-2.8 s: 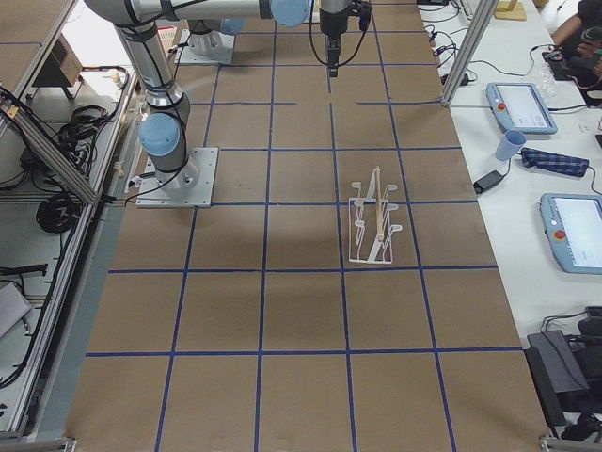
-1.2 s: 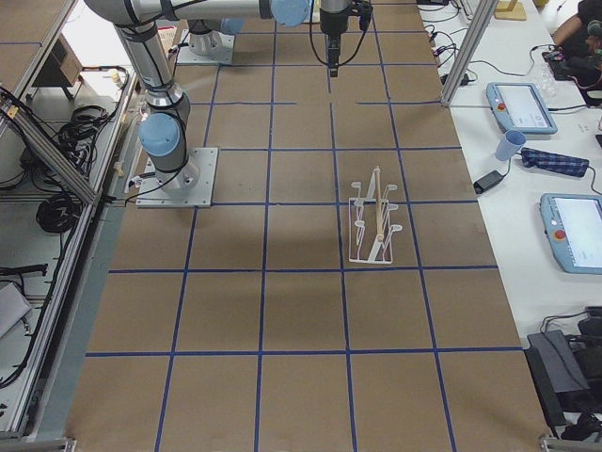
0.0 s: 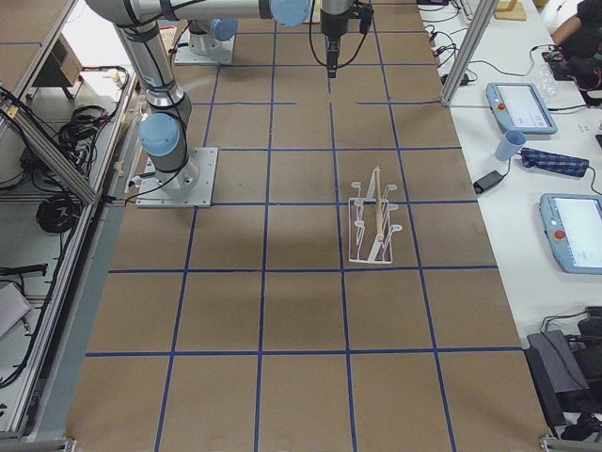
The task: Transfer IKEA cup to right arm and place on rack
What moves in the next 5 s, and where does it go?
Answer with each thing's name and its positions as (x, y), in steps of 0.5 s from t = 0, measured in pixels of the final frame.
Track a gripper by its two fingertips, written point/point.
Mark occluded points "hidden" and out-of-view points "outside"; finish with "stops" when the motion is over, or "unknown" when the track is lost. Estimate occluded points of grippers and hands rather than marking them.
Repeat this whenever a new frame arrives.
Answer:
robot's left gripper: outside outside (333, 3)/(333, 2) (336, 6)/(337, 5) (331, 12)/(331, 11) (327, 12)/(327, 11) (323, 10)/(323, 9) (320, 11)/(320, 11) (320, 12)/(320, 11) (321, 11)/(321, 10) (320, 14)/(321, 3)
robot's right gripper: (333, 58)/(330, 78) (330, 58)/(321, 82) (326, 43)/(310, 69) (324, 19)/(303, 43) (334, 5)/(312, 29) outside/(315, 21) outside/(313, 19) outside/(310, 11) outside/(312, 12) outside/(314, 11) outside/(316, 8)

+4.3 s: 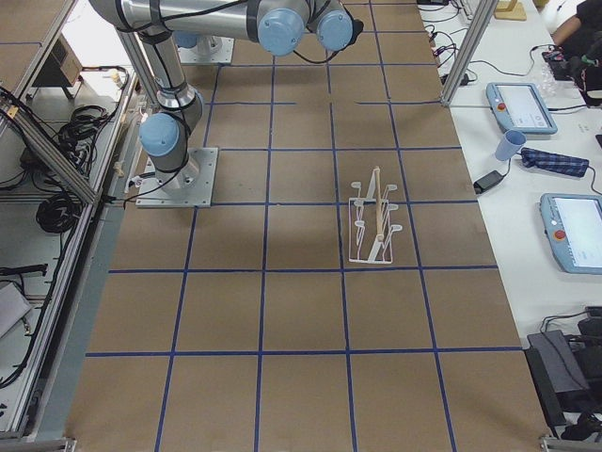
pale grey cup: hidden hidden hidden hidden hidden hidden (343, 143) (352, 168) (353, 178) (354, 188) (353, 191)
robot's left gripper: (320, 12)/(320, 11) (321, 11)/(321, 10) (321, 18)/outside (328, 12)/outside (328, 10)/outside (320, 12)/outside (316, 6)/(318, 7) outside outside outside outside
robot's right gripper: outside/(313, 12) outside/(315, 9) outside/(317, 9) (336, 3)/(321, 21) (332, 47)/(322, 67) (335, 97)/(330, 115) (351, 135)/(350, 151) (361, 159)/(362, 176) (361, 166)/(363, 183) (360, 172)/(362, 188) (360, 169)/(362, 191)

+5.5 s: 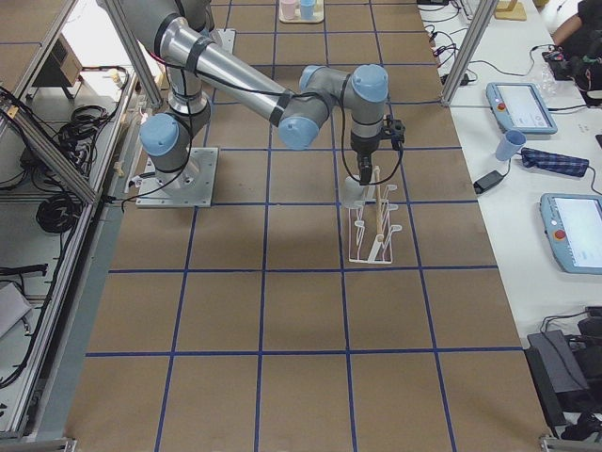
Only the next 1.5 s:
robot's right gripper: (361, 159)/(363, 183) (346, 122)/(347, 146) (335, 79)/(336, 101) (326, 50)/(326, 69)

